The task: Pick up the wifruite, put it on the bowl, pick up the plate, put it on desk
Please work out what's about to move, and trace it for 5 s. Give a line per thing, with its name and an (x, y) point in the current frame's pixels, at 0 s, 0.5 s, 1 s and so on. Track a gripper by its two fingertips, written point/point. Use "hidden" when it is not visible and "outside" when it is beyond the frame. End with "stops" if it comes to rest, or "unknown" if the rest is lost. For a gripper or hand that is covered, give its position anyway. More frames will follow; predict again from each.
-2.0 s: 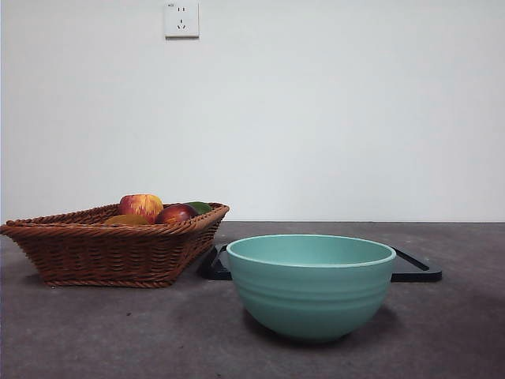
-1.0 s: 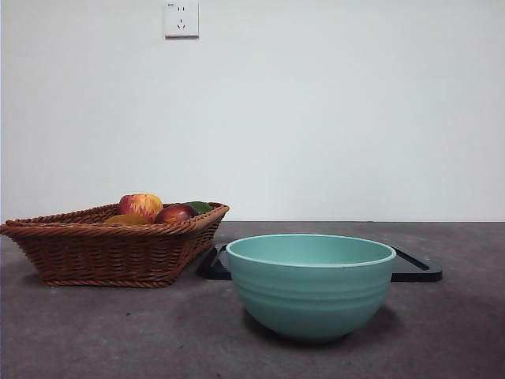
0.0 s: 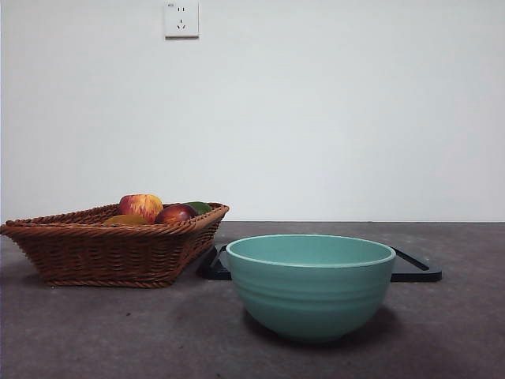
brown kiwi fruit: (126, 234) (126, 234) (126, 234) (126, 234) (126, 234) (126, 234) (126, 234) (125, 234) (133, 163) (283, 156) (304, 259)
left gripper: outside outside outside outside outside (43, 93)/(100, 64) (94, 190)/(150, 183) (105, 227)/(151, 226) (122, 148)/(166, 156) (269, 138)/(331, 143) (292, 236)/(349, 251)

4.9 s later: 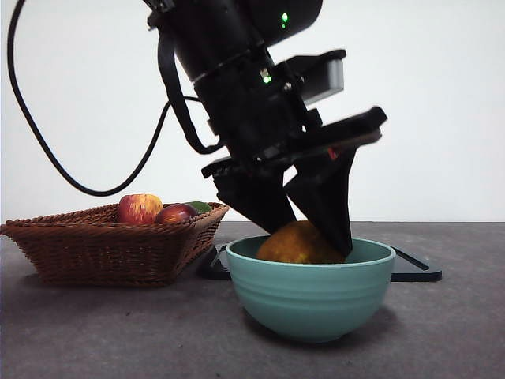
brown kiwi fruit: (302, 254) (313, 276) (315, 281) (315, 281) (315, 281) (315, 281) (315, 281) (315, 281) (315, 281) (297, 237) (308, 194)
teal bowl: (311, 287) (311, 287) (311, 287) (311, 287) (311, 287) (311, 287) (311, 287) (311, 287) (311, 287) (296, 242) (306, 200)
left gripper: (290, 237)/(347, 254) (299, 234)/(356, 238) (210, 67)/(246, 49) (85, 31)/(108, 0) (50, 56)/(67, 0) (42, 71)/(55, 0) stops
right gripper: outside outside outside outside outside outside (431, 140)/(485, 179) (364, 212)/(421, 233) (357, 264)/(386, 271) (343, 227)/(360, 231) (346, 189)/(357, 192)

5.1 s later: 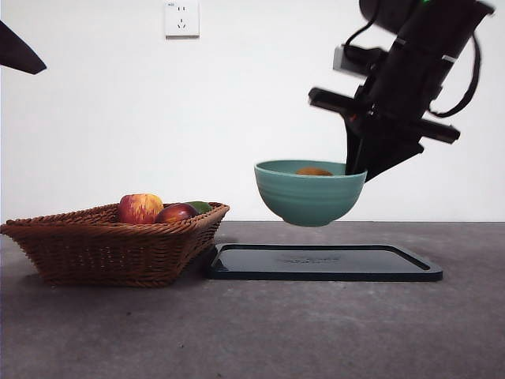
brown kiwi fruit: (312, 186) (303, 225) (308, 235) hidden hidden hidden hidden hidden hidden hidden hidden
teal bowl: (310, 192) (300, 227) (305, 237) stops
left gripper: (43, 71)/(55, 0) (42, 71)/(55, 0) (42, 72)/(55, 0) (42, 72)/(55, 0) (42, 72)/(55, 0) (42, 72)/(55, 0) (42, 72)/(55, 0) (42, 72)/(55, 0) (47, 68)/(60, 0) (57, 61)/(71, 0) (129, 40)/(154, 0)
right gripper: (348, 182)/(358, 186) (335, 219)/(346, 220) (338, 229)/(350, 231) (331, 228)/(355, 233) (342, 166)/(368, 170) (378, 61)/(406, 72) (419, 10)/(447, 34) (443, 44)/(468, 78) (448, 56)/(472, 92) stops

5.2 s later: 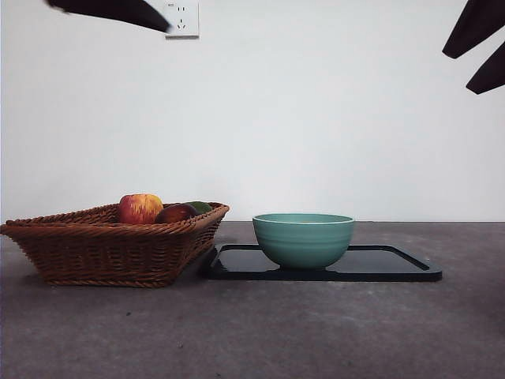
brown kiwi fruit: hidden hidden hidden hidden (309, 230) (293, 128) (245, 24) (152, 79) (119, 207) (127, 237) (129, 237)
left gripper: (170, 29)/(201, 0) (269, 111)/(310, 83) (280, 199)/(319, 191) (288, 225)/(327, 223) (293, 225)/(330, 227) (275, 120)/(317, 116) (220, 16)/(269, 8) (128, 67)/(177, 67) (100, 196)/(144, 196) (104, 204)/(152, 199) (97, 94)/(138, 55)
right gripper: (447, 55)/(470, 91) (454, 0)/(473, 16) outside outside outside outside outside outside outside outside outside

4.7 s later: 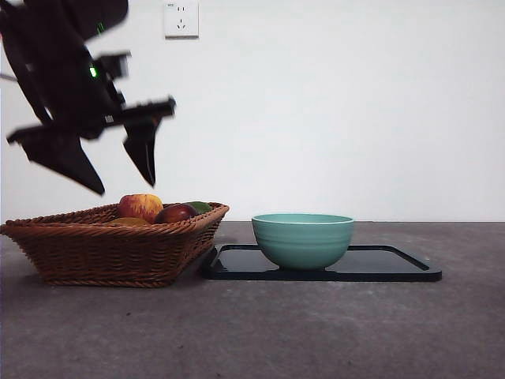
teal bowl: (304, 240) (304, 240) (304, 240) (304, 240) (304, 240) (304, 240) (302, 240) (304, 188) (343, 120) (362, 154) (316, 266)
left gripper: (103, 193)/(153, 186) (94, 52)/(131, 1) (72, 30)/(101, 0) (68, 25)/(95, 0) stops
right gripper: outside outside outside (428, 6)/(470, 42) (371, 105)/(410, 123) (331, 196)/(368, 204) (333, 217)/(354, 221) (339, 179)/(349, 182) (382, 109)/(399, 115) (401, 135)/(425, 143) (353, 248)/(373, 252)

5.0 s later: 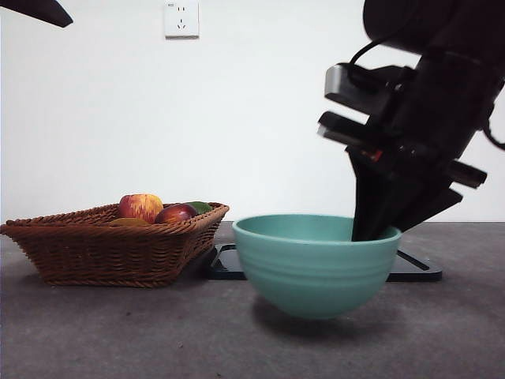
teal bowl: (316, 265) (313, 278) (310, 287) stops
left gripper: (70, 24)/(97, 0) (70, 24)/(97, 0) (70, 24)/(97, 0) (69, 25)/(96, 0) (71, 0)/(83, 0) outside outside outside outside outside outside
right gripper: (353, 249)/(373, 253) (338, 227)/(374, 236) (347, 155)/(393, 178) (390, 45)/(432, 91) (424, 52)/(433, 62) stops

